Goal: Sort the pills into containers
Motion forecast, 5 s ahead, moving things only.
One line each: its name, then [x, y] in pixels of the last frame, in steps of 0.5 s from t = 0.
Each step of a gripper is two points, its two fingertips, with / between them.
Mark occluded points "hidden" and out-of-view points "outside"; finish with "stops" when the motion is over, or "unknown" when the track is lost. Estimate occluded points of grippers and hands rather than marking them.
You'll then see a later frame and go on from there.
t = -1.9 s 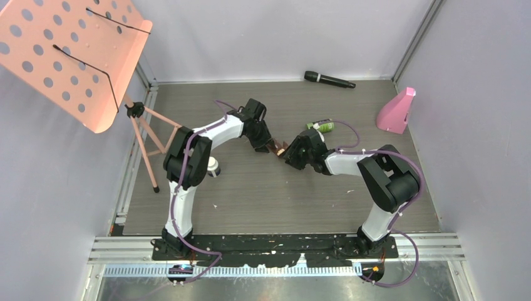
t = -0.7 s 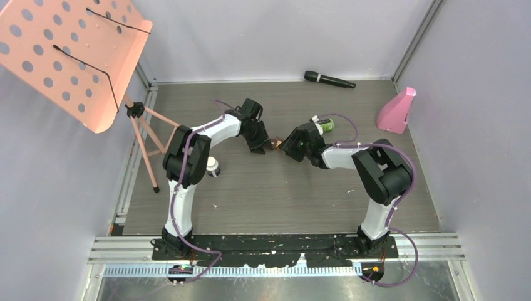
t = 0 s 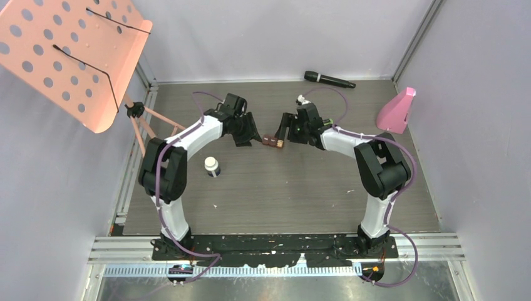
brown pill organizer: [273, 142] [274, 141] [277, 141] [282, 162] [285, 173] stops
robot's left gripper: [251, 144]/[261, 140] [244, 147]/[253, 143] [243, 147]/[253, 143] [251, 153]/[260, 149] [268, 164]/[276, 164] [275, 176]/[283, 175] [274, 179]/[283, 176] [278, 176]/[286, 173] stops
robot's right gripper: [276, 136]/[291, 139] [277, 139]/[285, 137] [282, 141]/[284, 141] [288, 162]/[290, 162] [290, 180]/[299, 178] [294, 182]/[300, 181] [294, 185]/[301, 184] [291, 183]/[298, 183] [290, 183]/[297, 183] [288, 182]/[295, 182] [288, 178]/[294, 180]

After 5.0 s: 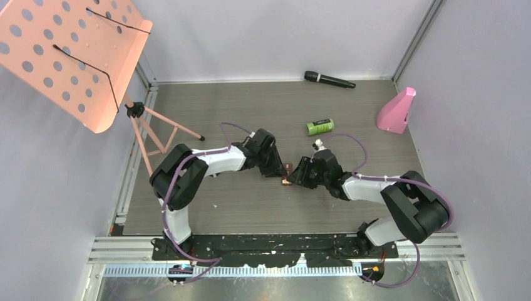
robot's right gripper: [288, 178]/[294, 180] [287, 176]/[296, 179] [291, 174]/[302, 177] [309, 177]/[315, 179] [295, 177]/[303, 180] [296, 181]/[303, 182] [295, 179]/[300, 180] [288, 179]/[291, 181] stops

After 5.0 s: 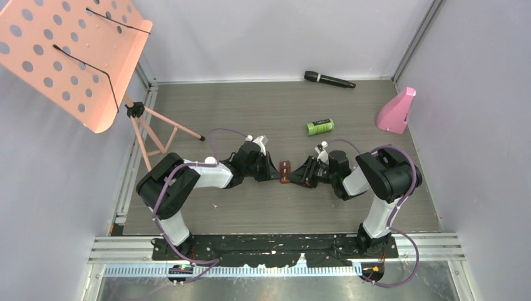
robot's left gripper: [281, 177]/[281, 177] [280, 179]/[285, 178] [278, 171]/[283, 170] [277, 172]/[283, 170] [275, 173]/[282, 171] [278, 173]/[283, 171] [278, 173]/[283, 171] [272, 168]/[279, 166] [250, 150]/[265, 146] [259, 164]/[271, 162] [275, 178]/[283, 176]
robot's right gripper: [287, 178]/[289, 180] [286, 171]/[294, 174] [287, 171]/[295, 173] [286, 176]/[294, 176] [285, 178]/[292, 178] [285, 179]/[291, 179] [285, 180]/[291, 182] [284, 177]/[291, 179] [287, 172]/[301, 174] stops

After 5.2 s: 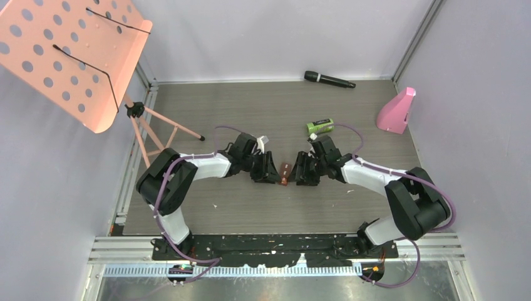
robot's left gripper: [275, 181]/[281, 180] [274, 181]/[279, 180] [273, 177]/[280, 174] [273, 177]/[277, 175] [274, 175]/[277, 174] [276, 176]/[277, 176] [278, 178]/[279, 178] [278, 173]/[279, 172] [267, 158]/[270, 157] [231, 134]/[255, 136] [221, 131]/[246, 136]
robot's right gripper: [287, 180]/[296, 183] [285, 180]/[291, 183] [283, 176]/[291, 180] [282, 177]/[288, 180] [283, 177]/[287, 179] [283, 177]/[287, 179] [284, 178]/[289, 180] [287, 175]/[294, 177] [290, 160]/[306, 164] [304, 131]/[326, 136] [307, 117]/[325, 105]

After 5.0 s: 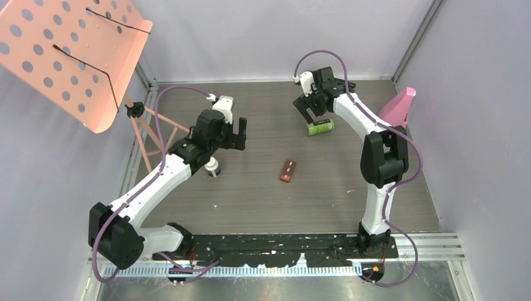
green pill bottle: [320, 126] [320, 126] [320, 126] [320, 127] [308, 117] [296, 121] [288, 123] [273, 149] [264, 162] [265, 164] [266, 166]
robot's left gripper: [220, 132]/[245, 136] [220, 137]/[244, 141] [218, 139]/[243, 143] [218, 139]/[243, 143] [216, 139]/[240, 143] [218, 140]/[242, 144] [218, 141]/[242, 144] [218, 141]/[242, 144] [214, 142]/[239, 145] [210, 143]/[235, 145] [197, 143]/[223, 141]
robot's right gripper: [308, 118]/[325, 105] [318, 136]/[323, 119] [311, 140]/[313, 123] [309, 132]/[311, 122] [298, 115]/[306, 106] [291, 116]/[299, 110] [283, 117]/[291, 110] [268, 141]/[277, 134] [256, 159]/[264, 150] [257, 158]/[273, 146] [260, 153]/[278, 143]

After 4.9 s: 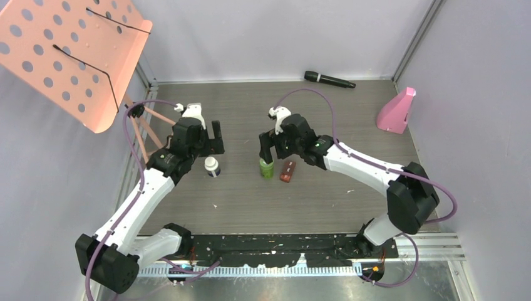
green pill bottle: [266, 166] [269, 168] [272, 170] [273, 170] [274, 169] [275, 169] [262, 173] [245, 194] [240, 206] stops
robot's left gripper: [196, 144]/[222, 141] [194, 151]/[219, 148] [194, 152]/[219, 148] [227, 159]/[248, 165] [255, 171]/[272, 182] [263, 173]/[272, 180] [258, 159]/[267, 169] [230, 195]/[240, 205] [230, 206]/[240, 215] [227, 203]/[244, 219] [231, 178]/[251, 196]
robot's right gripper: [260, 155]/[279, 145] [257, 173]/[276, 162] [258, 168]/[278, 157] [277, 155]/[296, 153] [291, 153]/[310, 155] [293, 152]/[310, 154] [285, 156]/[302, 157] [299, 158]/[316, 161] [302, 161]/[319, 164] [302, 161]/[319, 164] [300, 157]/[319, 160]

